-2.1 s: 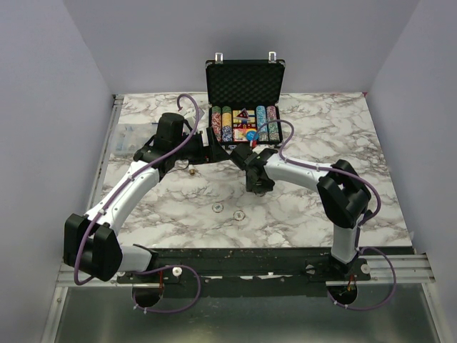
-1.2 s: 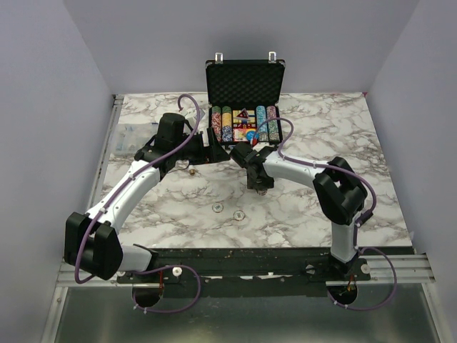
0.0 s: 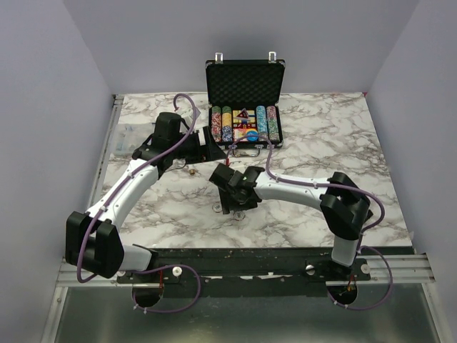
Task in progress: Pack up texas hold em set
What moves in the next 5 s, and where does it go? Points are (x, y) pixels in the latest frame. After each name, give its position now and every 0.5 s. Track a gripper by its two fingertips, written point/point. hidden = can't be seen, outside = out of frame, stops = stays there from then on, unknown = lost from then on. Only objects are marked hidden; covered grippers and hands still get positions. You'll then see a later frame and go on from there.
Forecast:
white poker chip: (239, 215) (239, 215) (239, 215) (239, 215) (239, 215) (242, 208) (254, 194) (263, 186) (262, 189) stops
robot's right gripper: (229, 210)/(245, 207) (231, 216)/(246, 213) (232, 216)/(245, 214) (232, 216)/(244, 214) (233, 215)/(243, 213) (237, 209)/(247, 208) (253, 189)/(263, 189) (260, 184)/(270, 184) (259, 186)/(269, 186) (256, 186)/(269, 186) (231, 191)/(248, 189)

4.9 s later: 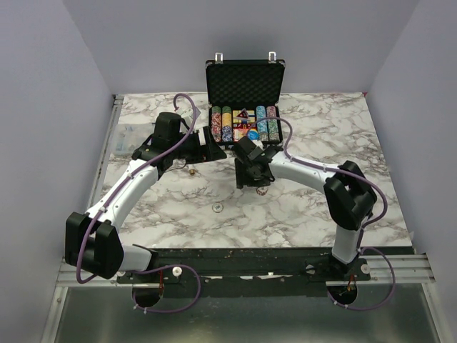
white poker chip: (218, 208) (218, 208) (218, 208) hidden hidden hidden hidden hidden (231, 200) stops
robot's left gripper: (210, 158)/(226, 155) (191, 163)/(211, 158) (179, 162)/(200, 151) (179, 159)/(199, 148) (178, 157)/(197, 146) (181, 156)/(200, 146) stops
robot's right gripper: (241, 187)/(257, 186) (213, 196)/(229, 192) (207, 214)/(223, 207) (211, 211)/(224, 205) (211, 210)/(225, 204) (211, 207)/(223, 202) (211, 205)/(221, 201) (212, 204)/(221, 201) (229, 198)/(237, 196) (232, 196)/(245, 192) (222, 200)/(239, 194)

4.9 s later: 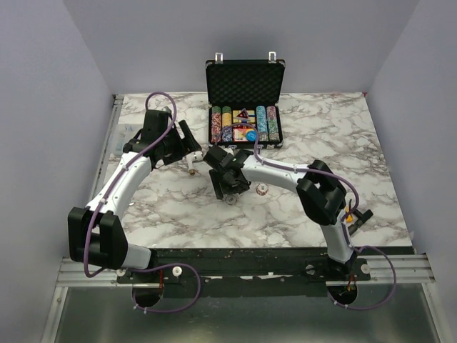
white poker chip: (231, 200) (231, 200) (231, 200) (231, 200) (232, 200) (232, 199) (232, 199) (233, 198) (244, 190) (259, 187) (262, 186)
robot's right gripper: (222, 198)/(238, 193) (223, 201)/(237, 197) (225, 202)/(235, 199) (229, 199)/(237, 197) (231, 189)/(243, 187) (223, 201)/(239, 197) (226, 202)/(239, 198) (230, 200)/(238, 197) (238, 190)/(246, 188) (260, 186)/(268, 185) (258, 185)/(267, 184)

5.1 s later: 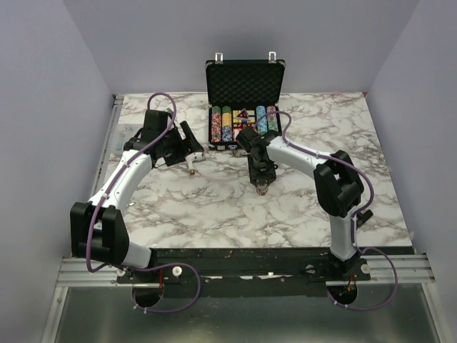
robot's left gripper: (186, 158)/(202, 149) (187, 159)/(204, 149) (189, 159)/(205, 149) (191, 159)/(207, 150) (192, 160)/(208, 150) (193, 158)/(209, 149) (193, 158)/(209, 149) (195, 158)/(211, 149) stops
robot's right gripper: (257, 185)/(267, 184) (256, 186)/(273, 186) (265, 170)/(281, 189) (256, 174)/(265, 194) (259, 181)/(265, 194) (258, 184)/(263, 194) (251, 186)/(271, 199) (251, 186)/(272, 186) (253, 188)/(267, 188) stops

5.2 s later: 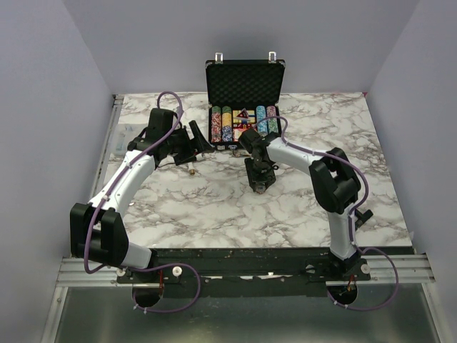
white poker chip: (260, 189) (259, 189) (259, 189) (259, 189) (260, 186) (249, 184) (244, 179) (243, 177) (244, 177) (244, 177) hidden
white poker chip: (260, 187) (259, 187) (259, 187) (259, 187) (260, 185) (249, 182) (244, 178) (243, 175) (244, 176) (244, 176) hidden
robot's left gripper: (197, 158)/(213, 150) (197, 158)/(213, 150) (202, 160)/(218, 153) (212, 163)/(225, 156) (219, 164)/(229, 156) (226, 167)/(232, 159) (234, 167)/(237, 162) (241, 172)/(243, 168) (243, 174)/(245, 171) (245, 174)/(246, 173) (220, 158)/(220, 157)
robot's right gripper: (254, 191)/(265, 189) (255, 192)/(265, 190) (255, 190)/(264, 189) (255, 190)/(264, 188) (256, 187)/(265, 185) (248, 182)/(256, 178) (236, 179)/(244, 175) (238, 177)/(246, 173) (239, 176)/(247, 171) (239, 179)/(250, 172) (258, 178)/(281, 170)

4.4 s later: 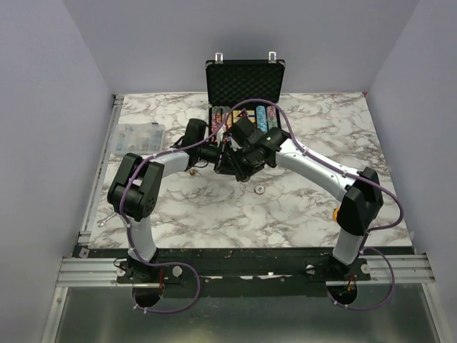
robot's left gripper: (245, 173)/(246, 173) (223, 160)/(224, 160) (212, 128)/(212, 127) (215, 131)/(215, 130) (214, 133)/(214, 133) (213, 136)/(214, 136) (213, 137)/(213, 136) (211, 136)/(211, 129) (217, 136)/(217, 126) (210, 136)/(211, 126) (212, 135)/(216, 125)
robot's right gripper: (240, 178)/(248, 173) (255, 179)/(277, 170) (269, 187)/(293, 181) (267, 189)/(290, 183) (266, 190)/(289, 184) (266, 190)/(289, 185) (266, 191)/(288, 185) (265, 191)/(288, 186) (265, 193)/(288, 188) (265, 193)/(287, 188) (261, 195)/(283, 191)

